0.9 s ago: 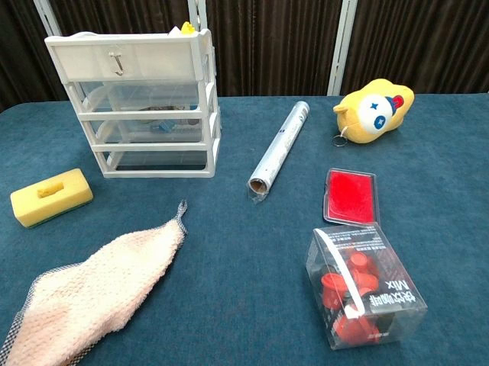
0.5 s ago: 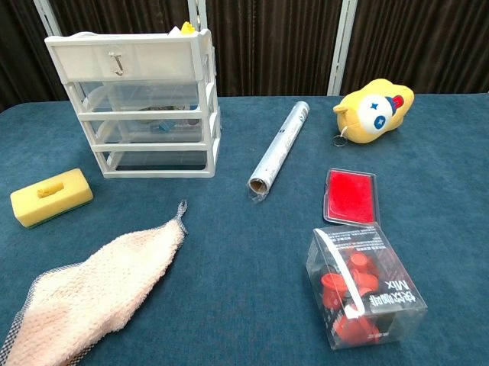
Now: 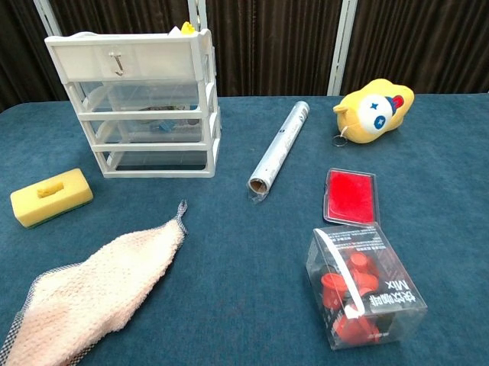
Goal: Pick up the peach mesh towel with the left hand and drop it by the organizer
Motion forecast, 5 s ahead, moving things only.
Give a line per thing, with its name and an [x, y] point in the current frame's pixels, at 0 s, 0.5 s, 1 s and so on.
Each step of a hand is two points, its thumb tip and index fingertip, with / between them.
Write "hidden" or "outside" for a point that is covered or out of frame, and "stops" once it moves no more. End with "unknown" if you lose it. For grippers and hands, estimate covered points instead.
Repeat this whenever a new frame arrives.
peach mesh towel: [90, 290] [90, 290] [90, 290] [92, 293] [107, 250] [125, 140] [117, 90] [112, 101] [101, 108] [109, 114] [114, 112]
left robot hand: outside [0, 263]/[32, 174] [58, 303]/[113, 224] [98, 306]/[140, 252] [118, 249]/[136, 215] [126, 136]/[138, 98] [112, 88]/[134, 57] [109, 100]/[130, 71] [99, 106]/[119, 78] [108, 113]/[128, 85] [114, 110]/[134, 83]

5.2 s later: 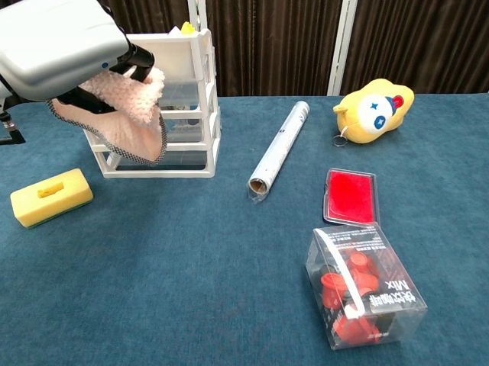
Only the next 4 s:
peach mesh towel: [116, 111] [112, 114] [114, 121] [122, 126] [125, 132] [125, 149] [118, 181] [110, 206] [114, 201]
left robot hand: [116, 109]/[136, 82] [112, 111]/[131, 85] [114, 118]/[134, 92] [122, 124]/[143, 99] [125, 131]/[145, 107] [124, 139]/[170, 83] [92, 170]/[167, 79] [27, 203]/[96, 109] [0, 191]/[53, 100]

